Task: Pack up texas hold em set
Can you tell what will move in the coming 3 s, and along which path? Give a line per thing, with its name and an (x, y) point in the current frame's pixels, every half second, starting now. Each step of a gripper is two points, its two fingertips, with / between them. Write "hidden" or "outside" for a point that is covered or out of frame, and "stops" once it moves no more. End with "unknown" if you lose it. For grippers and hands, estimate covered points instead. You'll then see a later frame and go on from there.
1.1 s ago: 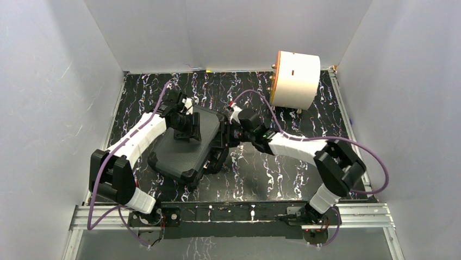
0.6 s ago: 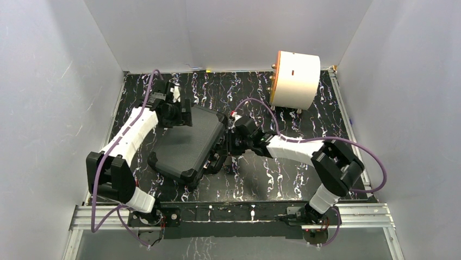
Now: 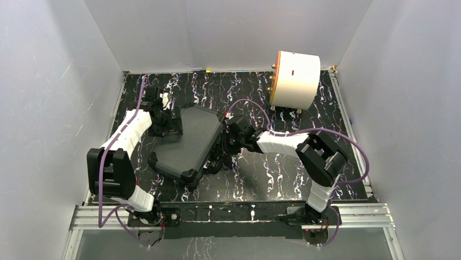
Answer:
robot's left gripper: (164, 136)/(182, 133) (166, 135)/(179, 132) (167, 134)/(178, 132) (166, 132)/(177, 129) (143, 104)/(165, 100) (111, 107)/(138, 100) (96, 109)/(125, 102)
robot's right gripper: (217, 155)/(220, 155) (217, 155)/(218, 155) (215, 156)/(216, 156) (216, 154)/(219, 153) (242, 125)/(258, 122) (293, 109)/(320, 111) (314, 106)/(342, 110)

